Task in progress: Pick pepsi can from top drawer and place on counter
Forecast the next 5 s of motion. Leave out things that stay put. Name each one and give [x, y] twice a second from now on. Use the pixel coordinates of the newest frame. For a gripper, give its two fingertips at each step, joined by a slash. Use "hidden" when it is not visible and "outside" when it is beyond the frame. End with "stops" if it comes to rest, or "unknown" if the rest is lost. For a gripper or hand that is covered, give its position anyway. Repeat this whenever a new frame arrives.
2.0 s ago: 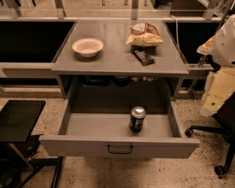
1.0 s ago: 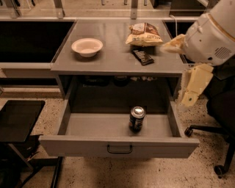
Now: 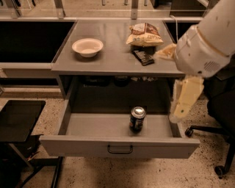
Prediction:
robot gripper: [155, 55]/[173, 121] [154, 65]/[172, 125] [157, 63]/[175, 122] [155, 62]/[174, 117] [151, 64]/[170, 113] [148, 66]/[166, 109] [149, 66]/[167, 107] [145, 83]/[163, 117] [143, 90]/[160, 123] [140, 94]/[157, 126] [132, 98]/[149, 130]

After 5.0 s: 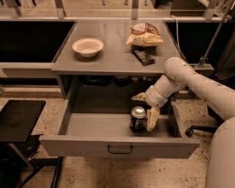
blue Pepsi can: [137, 119] [137, 119] [135, 117] [133, 115] [133, 112] [133, 102] [133, 91] [135, 79] [133, 72] [125, 56] [112, 43]
robot gripper: [132, 98]/[149, 130] [132, 101]/[147, 129] [133, 105]/[142, 125] [135, 107]/[139, 120] [135, 105]/[140, 119] [134, 94]/[139, 109] [134, 83]/[139, 99] [136, 69]/[141, 86] [134, 63]/[140, 79] [126, 46]/[132, 63] [115, 33]/[120, 51]

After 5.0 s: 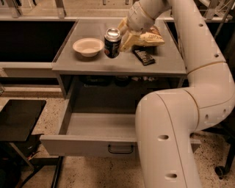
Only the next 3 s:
blue Pepsi can: [112, 43] [110, 47] [107, 50] [105, 53] [105, 53] [103, 51] [102, 50]
robot gripper: [115, 33]/[120, 51] [112, 37]/[117, 54] [110, 40]/[114, 58] [108, 43]/[112, 60] [108, 43]/[112, 60] [106, 42]/[110, 58] [105, 40]/[112, 60]

